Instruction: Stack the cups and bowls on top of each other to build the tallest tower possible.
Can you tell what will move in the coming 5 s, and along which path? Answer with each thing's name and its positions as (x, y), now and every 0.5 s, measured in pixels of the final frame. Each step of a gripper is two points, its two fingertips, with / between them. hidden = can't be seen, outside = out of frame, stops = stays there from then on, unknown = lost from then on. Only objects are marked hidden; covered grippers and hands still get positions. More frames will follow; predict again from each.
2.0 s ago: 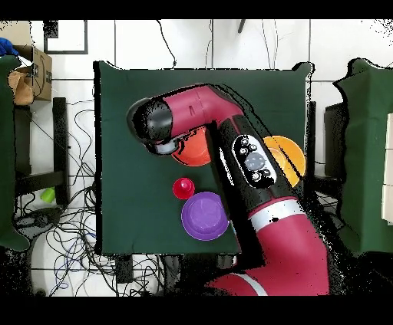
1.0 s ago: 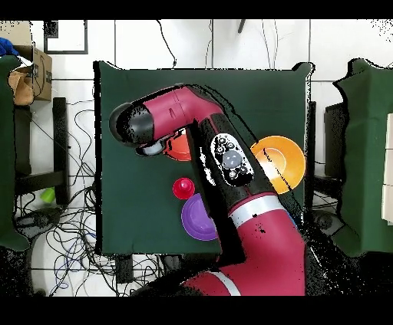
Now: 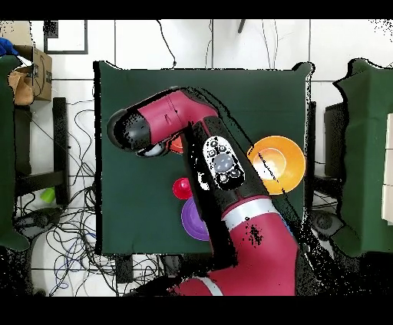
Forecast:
red bowl: (184, 128) (186, 138) (187, 147) (187, 146) (184, 149) (185, 149) (187, 149) (188, 145) (187, 143) (189, 141) (193, 141)
gripper: (159, 134)/(159, 134) (163, 148)/(163, 148) (172, 156)/(172, 156) (171, 155)/(171, 155) (162, 159)/(162, 159) (162, 158)/(162, 158) (166, 158)/(166, 158) (166, 154)/(166, 154) (167, 151)/(167, 151) (167, 151)/(167, 151) (172, 151)/(172, 151)

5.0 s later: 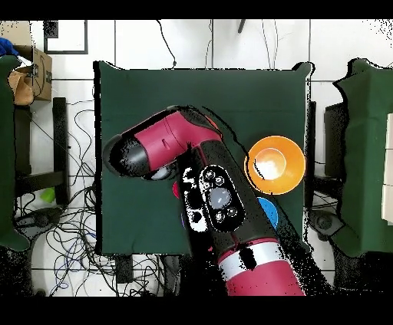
red bowl: (193, 141) (194, 141) (194, 140) (193, 139) (189, 140) (185, 139) (184, 138) (187, 138) (188, 140) stops
gripper: (172, 151)/(172, 151) (174, 153)/(174, 153) (176, 151)/(176, 151) (173, 151)/(173, 151) (167, 149)/(167, 149) (161, 145)/(161, 145) (163, 144)/(163, 144) (165, 147)/(165, 147) (171, 149)/(171, 149) (171, 147)/(171, 147) (175, 151)/(175, 151)

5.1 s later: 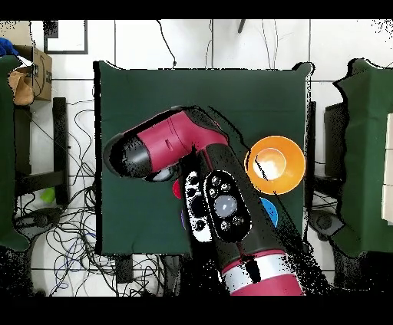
red bowl: (190, 142) (189, 142) (187, 142) (189, 143) (196, 143) (201, 142) (202, 141) (200, 138) (199, 136) (195, 135) (192, 135)
gripper: (175, 152)/(175, 152) (173, 155)/(173, 155) (166, 157)/(166, 157) (170, 156)/(170, 156) (178, 155)/(178, 155) (185, 154)/(185, 154) (185, 151)/(185, 151) (184, 149)/(184, 149) (183, 146)/(183, 146) (179, 144)/(179, 144) (177, 144)/(177, 144)

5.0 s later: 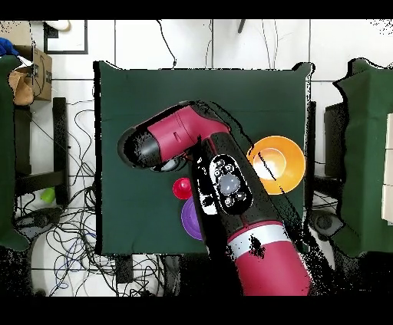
red bowl: (192, 135) (193, 136) (191, 138) (188, 138) (187, 139) (187, 139) (187, 139) (185, 138) (186, 140) (191, 143) (195, 145)
gripper: (177, 144)/(177, 144) (176, 146)/(176, 146) (174, 147)/(174, 147) (165, 148)/(165, 148) (163, 149)/(163, 149) (165, 149)/(165, 149) (166, 150)/(166, 150) (164, 152)/(164, 152) (164, 154)/(164, 154) (169, 157)/(169, 157) (172, 159)/(172, 159)

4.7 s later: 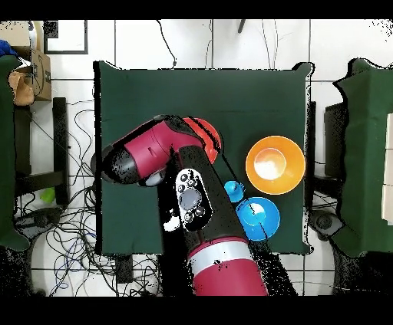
red bowl: (193, 144) (197, 145) (220, 165) (235, 157) (239, 151) (238, 154) stops
green cup: hidden hidden (211, 156) (215, 148) (217, 143) (216, 145) (216, 145) (216, 145) (216, 145) (216, 145) hidden
small blue bowl: hidden hidden (204, 151) (208, 142) stops
pink bowl: hidden hidden (199, 147) (201, 138) stops
gripper: (171, 158)/(171, 158) (173, 159)/(173, 159) (170, 163)/(182, 157) (171, 162)/(182, 157) (162, 163)/(173, 158) (147, 170)/(159, 165) (173, 180)/(183, 175) (185, 189)/(196, 185) (184, 188)/(195, 184) (186, 181)/(198, 177) (188, 176)/(199, 172)

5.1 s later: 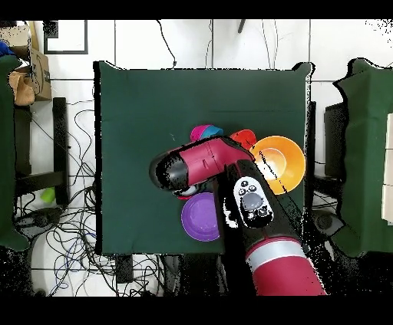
red bowl: (238, 154) (238, 154) (238, 154) (238, 154) (238, 154) (238, 154) (238, 154) (238, 154) (239, 151) (242, 141) (243, 135)
green cup: hidden (216, 145) (216, 145) (216, 145) (216, 145) (216, 145) (216, 145) (216, 145) (217, 142) (219, 135) (218, 130)
small blue bowl: (209, 140) (209, 140) (209, 140) (209, 140) (209, 140) (209, 140) (209, 140) (209, 140) (209, 138) (207, 135) (207, 132)
gripper: (188, 175)/(200, 171) (199, 169)/(210, 166) (206, 168)/(218, 164) (198, 166)/(209, 162) (186, 158)/(197, 154) (184, 152)/(195, 147) (182, 156)/(193, 151) (183, 162)/(194, 158) (194, 160)/(205, 156) (197, 159)/(208, 155) (196, 153)/(208, 149)

